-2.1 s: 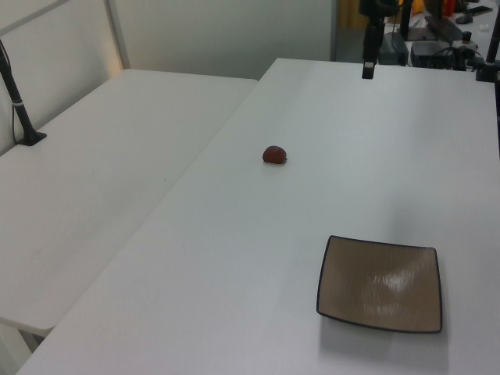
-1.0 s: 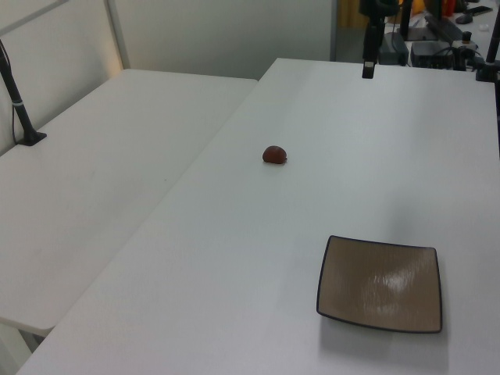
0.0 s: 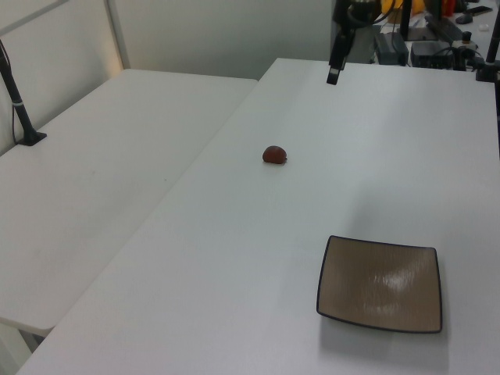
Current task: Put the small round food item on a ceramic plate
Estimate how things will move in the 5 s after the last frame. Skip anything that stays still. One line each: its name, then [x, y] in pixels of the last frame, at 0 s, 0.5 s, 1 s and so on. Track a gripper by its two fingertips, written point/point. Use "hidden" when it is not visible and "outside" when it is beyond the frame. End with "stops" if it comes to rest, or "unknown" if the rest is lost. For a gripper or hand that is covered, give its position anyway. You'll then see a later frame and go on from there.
small round reddish-brown food item: [274, 155] [274, 155] [274, 155] [274, 155] [274, 155] [274, 155] [274, 155] [274, 156] [274, 151] [282, 122] [322, 85]
gripper: [337, 71]/[330, 85] [312, 75]/[301, 88] [296, 104]/[284, 118] [284, 123]/[272, 137] [280, 132]/[268, 146] [277, 140]/[265, 155] [277, 149]/[266, 164] [274, 157]/[270, 164] [272, 155]/[269, 159] [279, 124]/[277, 127] [321, 89]/[319, 93]

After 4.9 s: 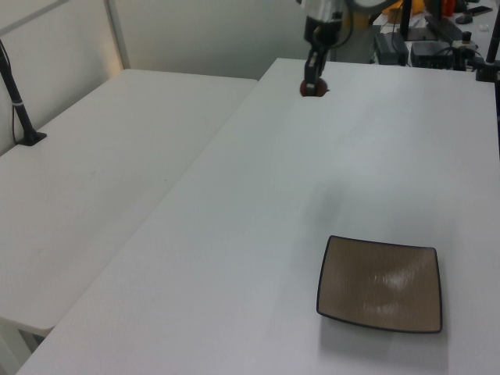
small round reddish-brown food item: [314, 87] [352, 82] [375, 101] [385, 142] [396, 190] [382, 238] [384, 272] [379, 286] stops
gripper: [313, 92]/[311, 96] [357, 84]/[355, 88] [371, 106]/[372, 110] [383, 146]/[384, 152] [393, 193]/[394, 201] [380, 241]/[379, 249] [381, 275]/[380, 284] [376, 285]/[375, 297] [373, 266]/[371, 300] [359, 198]/[349, 228] [368, 99]/[348, 117]

